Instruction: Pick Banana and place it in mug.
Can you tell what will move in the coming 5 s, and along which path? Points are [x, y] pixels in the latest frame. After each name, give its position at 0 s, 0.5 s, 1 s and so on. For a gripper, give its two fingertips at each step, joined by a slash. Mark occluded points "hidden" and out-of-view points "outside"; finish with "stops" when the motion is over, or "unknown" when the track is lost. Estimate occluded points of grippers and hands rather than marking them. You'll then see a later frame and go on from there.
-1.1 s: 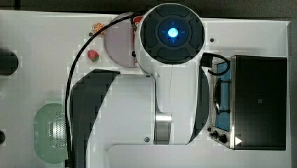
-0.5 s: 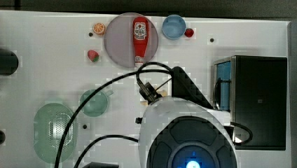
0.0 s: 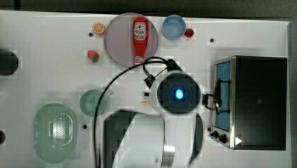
peeled yellow banana: [154, 98] [154, 98] [154, 98] hidden hidden hidden hidden [107, 94] [91, 99] [99, 103] [101, 104]
gripper: [170, 108]/[153, 88] [165, 117]/[149, 106] [163, 103]/[145, 94] [158, 108]/[147, 103] [158, 106]/[151, 102] [167, 93]/[156, 88] [149, 94]/[137, 90] [100, 108]/[90, 107] [85, 110]/[75, 108] [95, 115]/[85, 111] [100, 116]/[83, 107]

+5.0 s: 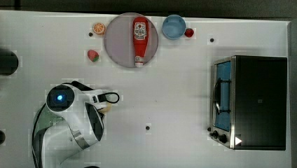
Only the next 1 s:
gripper: [99, 116]/[83, 107] [108, 106]/[89, 94] [136, 91]/[114, 67]

